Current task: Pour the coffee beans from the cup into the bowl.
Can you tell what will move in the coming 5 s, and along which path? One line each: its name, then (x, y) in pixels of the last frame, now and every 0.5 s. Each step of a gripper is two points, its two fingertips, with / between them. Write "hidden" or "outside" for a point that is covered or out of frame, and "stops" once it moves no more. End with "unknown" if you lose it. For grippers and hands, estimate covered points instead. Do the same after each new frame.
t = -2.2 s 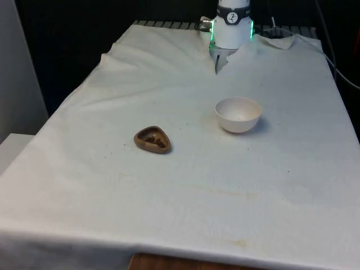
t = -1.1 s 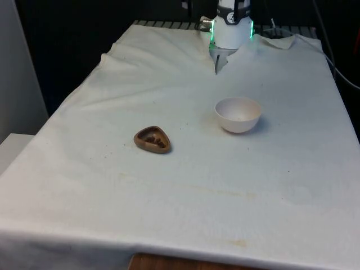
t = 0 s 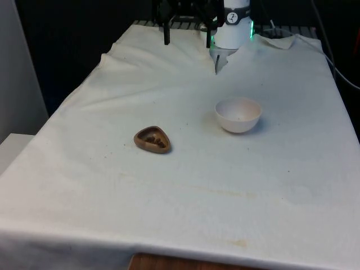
black robot gripper: (167, 43)/(208, 47) (158, 55)/(197, 61) (150, 68)/(188, 75) (147, 82)/(182, 89) (143, 92)/(177, 101) (138, 96)/(170, 107) (128, 105)/(158, 116) (124, 112)/(154, 123) (122, 119)/(151, 129) (121, 124)/(150, 134) (119, 128)/(148, 138)

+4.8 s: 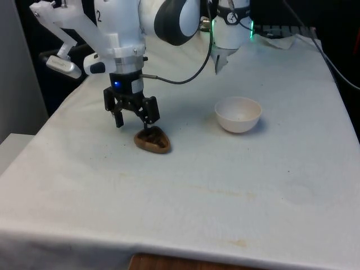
brown wooden cup: (152, 140) (152, 140) (152, 140) (152, 139) (150, 138) (147, 135) (145, 127) (143, 116) (144, 108) (150, 98) (155, 86)
black robot gripper: (120, 127)/(148, 137) (119, 128)/(147, 139) (119, 128)/(146, 137) (124, 131)/(142, 139) (128, 133)/(139, 138) (130, 133)/(136, 135) (129, 126)/(134, 128) (127, 115)/(132, 117) (127, 107)/(133, 109) (132, 97)/(137, 98) (137, 84)/(143, 86)

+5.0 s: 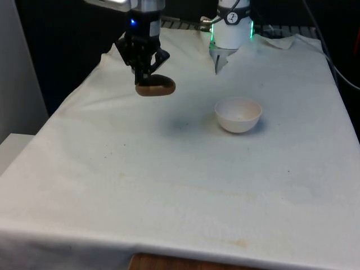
brown wooden cup: (155, 86) (161, 77) (169, 68) (179, 68) (187, 67) (194, 67) (201, 71) (209, 74) (217, 76) (221, 72) (226, 68)
black robot gripper: (137, 84)/(143, 86) (141, 75)/(147, 76) (149, 65)/(155, 67) (158, 64)/(164, 66) (166, 61)/(173, 64) (173, 60)/(180, 63) (181, 62)/(187, 65) (190, 62)/(196, 66) (200, 63)/(205, 67) (205, 57)/(210, 62) (212, 51)/(217, 57)

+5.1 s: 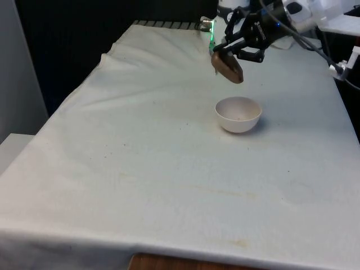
brown wooden cup: (227, 67) (230, 61) (234, 60) (233, 62) (232, 61) (231, 58) (234, 55) (238, 53) (237, 54) (237, 53) (237, 56)
black robot gripper: (214, 49)/(218, 56) (219, 42)/(222, 48) (225, 39)/(227, 46) (225, 42)/(228, 48) (225, 40)/(227, 47) (226, 36)/(227, 43) (230, 33)/(231, 40) (234, 31)/(235, 37) (233, 32)/(234, 39) (234, 30)/(235, 37) (235, 34)/(236, 40)

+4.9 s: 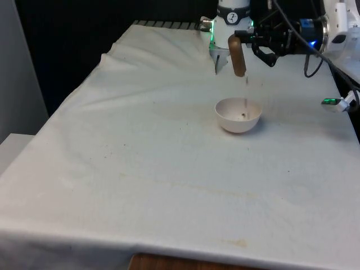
brown wooden cup: (237, 56) (238, 57) (239, 60) (238, 64) (236, 64) (231, 67) (224, 68) (219, 61) (216, 54) (209, 52) (202, 51)
coffee beans: (245, 107) (236, 119) stops
black robot gripper: (235, 33)/(236, 40) (237, 35)/(237, 42) (238, 38)/(238, 45) (238, 42)/(237, 48) (235, 42)/(234, 49) (229, 45)/(229, 52) (220, 46)/(221, 53) (214, 39)/(216, 46) (209, 31)/(211, 38) (201, 29)/(204, 36) (194, 28)/(196, 35)

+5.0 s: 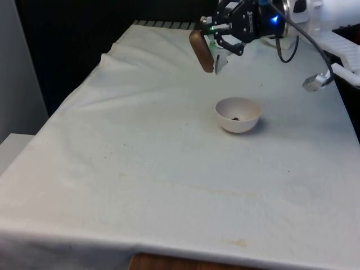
brown wooden cup: (202, 51) (192, 57) (181, 63) (170, 67) (160, 71) (151, 76) (146, 79) (148, 86) (153, 97) (158, 107) (159, 113)
black robot gripper: (194, 28)/(196, 35) (182, 34)/(185, 41) (169, 41)/(173, 48) (157, 47)/(161, 53) (146, 52)/(151, 58) (136, 58)/(141, 64) (130, 62)/(136, 67) (130, 69)/(136, 74) (134, 81)/(140, 87) (137, 94)/(143, 99) (138, 101)/(145, 106)

